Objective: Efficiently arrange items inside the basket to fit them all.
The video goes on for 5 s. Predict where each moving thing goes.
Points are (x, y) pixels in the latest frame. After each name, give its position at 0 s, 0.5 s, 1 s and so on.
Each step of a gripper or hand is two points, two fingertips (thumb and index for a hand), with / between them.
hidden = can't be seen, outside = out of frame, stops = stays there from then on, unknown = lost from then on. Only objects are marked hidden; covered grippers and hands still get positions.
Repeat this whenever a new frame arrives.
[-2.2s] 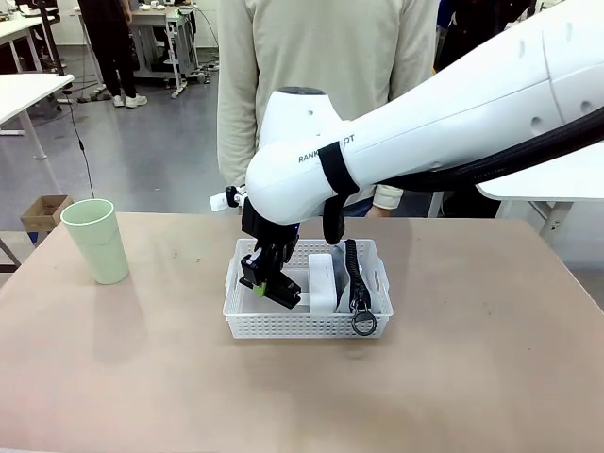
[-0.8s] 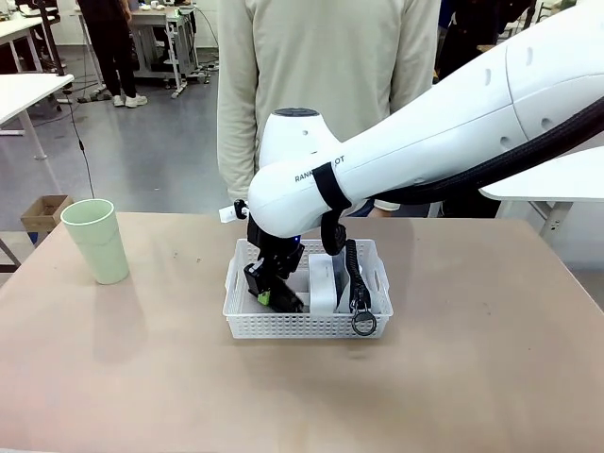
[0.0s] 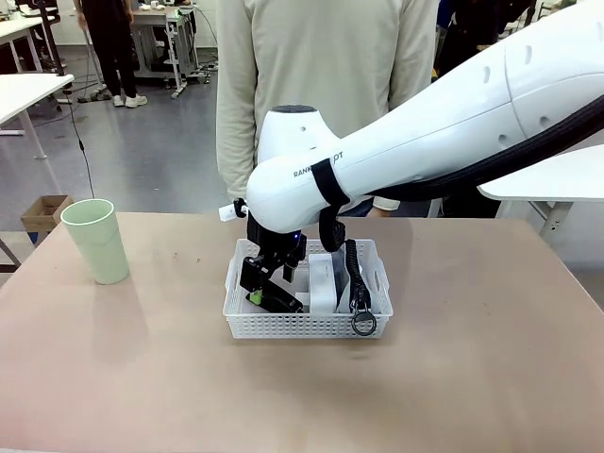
black stapler: (274, 295) (274, 295) (274, 296) (276, 296) (285, 293) (295, 290) (301, 288) stops
hand on the left: outside (259, 225)/(251, 236) (265, 247)/(254, 265) (269, 261)/(255, 283) (258, 243)/(246, 260) (246, 224)/(237, 237) (240, 213)/(232, 223) outside outside outside (267, 226)/(260, 238)
hand on the right: (367, 226)/(373, 237) (361, 221)/(368, 233) (312, 250)/(312, 270) (279, 269)/(274, 293) (308, 243)/(306, 261) (337, 217)/(338, 229) (355, 206)/(359, 216) (358, 217)/(362, 228) (366, 219)/(372, 230) (375, 221)/(381, 232) (384, 223)/(390, 234)
robot's right gripper: (287, 282)/(256, 300) (328, 235)/(299, 251) (433, 261)/(450, 262) (561, 254)/(597, 227) (580, 257)/outside (580, 251)/outside stops

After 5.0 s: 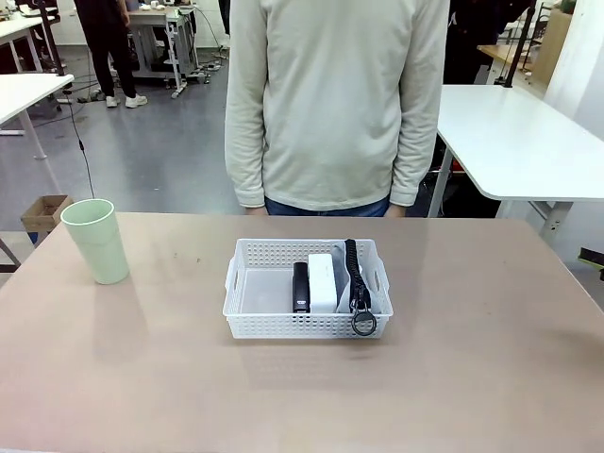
hand on the left: (267, 226)/(260, 238) (265, 227)/(257, 239) (262, 227)/(254, 238) (263, 224)/(255, 236) (259, 224)/(251, 236) (255, 226)/(247, 237) stops
hand on the right: (384, 223)/(390, 234) (383, 224)/(388, 235) (378, 221)/(383, 233) (374, 219)/(379, 231) (371, 219)/(377, 230) (368, 220)/(374, 231) stops
robot's left gripper: outside outside outside outside (3, 241)/(6, 216) (48, 266)/(41, 237) (78, 281)/(65, 254) (87, 282)/(74, 256) (99, 282)/(87, 257) (111, 277)/(101, 254) (116, 264)/(106, 243)

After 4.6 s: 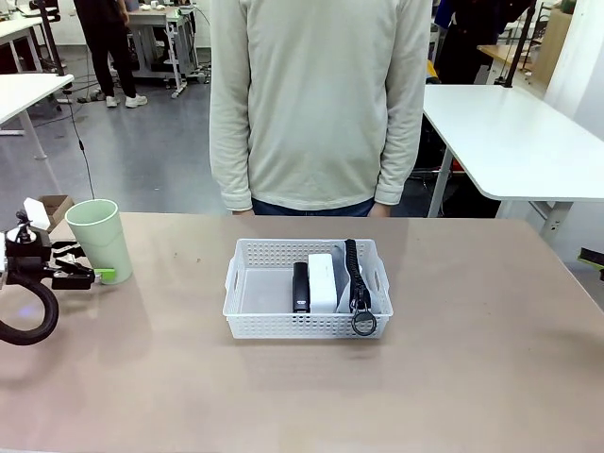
light green cup: (101, 241) (103, 242) (105, 242) (104, 242) (89, 239) (27, 230) (9, 215) (21, 196) (132, 200) (217, 223) (240, 249)
robot's left gripper: (113, 274)/(103, 252) (117, 260)/(107, 240) (118, 246)/(109, 227) (119, 242)/(113, 230) (115, 243)/(106, 226) (55, 219)/(55, 215) outside outside (144, 183)/(140, 169) (279, 258)/(253, 241) (269, 247)/(243, 230)

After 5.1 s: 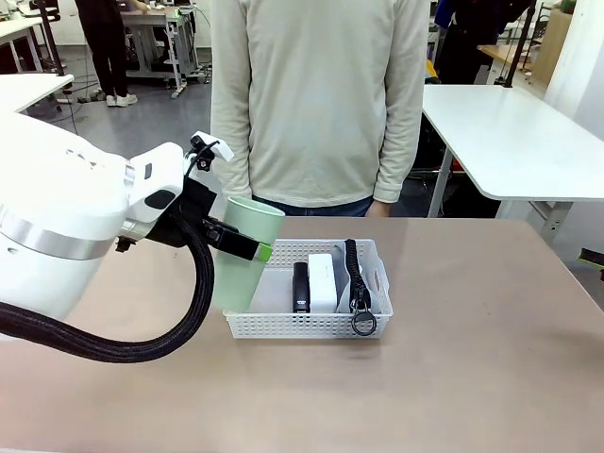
light green cup: (244, 254) (249, 226) (251, 225) (252, 229) (252, 233) (253, 237) (265, 245) (265, 259) (264, 272) (263, 276) (265, 277)
robot's left gripper: (269, 252)/(243, 236) (276, 223)/(241, 222) (278, 214)/(242, 218) (278, 214)/(242, 218) (280, 215)/(243, 220) (277, 228)/(237, 240) (293, 230)/(254, 244) (288, 253)/(247, 258) (288, 262)/(248, 265) (287, 268)/(247, 270) (289, 272)/(249, 272)

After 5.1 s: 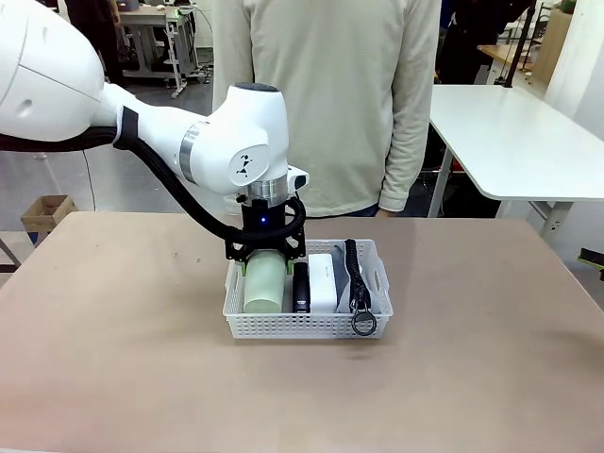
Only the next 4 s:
hand on the right: (374, 226)/(379, 237) (373, 226)/(379, 237) (371, 226)/(376, 237) (368, 224)/(374, 236) (366, 223)/(371, 234) (364, 221)/(369, 233) stops
robot's left gripper: (288, 272)/(248, 273) (289, 276)/(248, 275) (291, 274)/(248, 273) (298, 250)/(254, 253) (258, 185)/(222, 207) (103, 174)/(109, 217) (14, 201)/(43, 249) (28, 198)/(53, 247) (27, 199)/(53, 247)

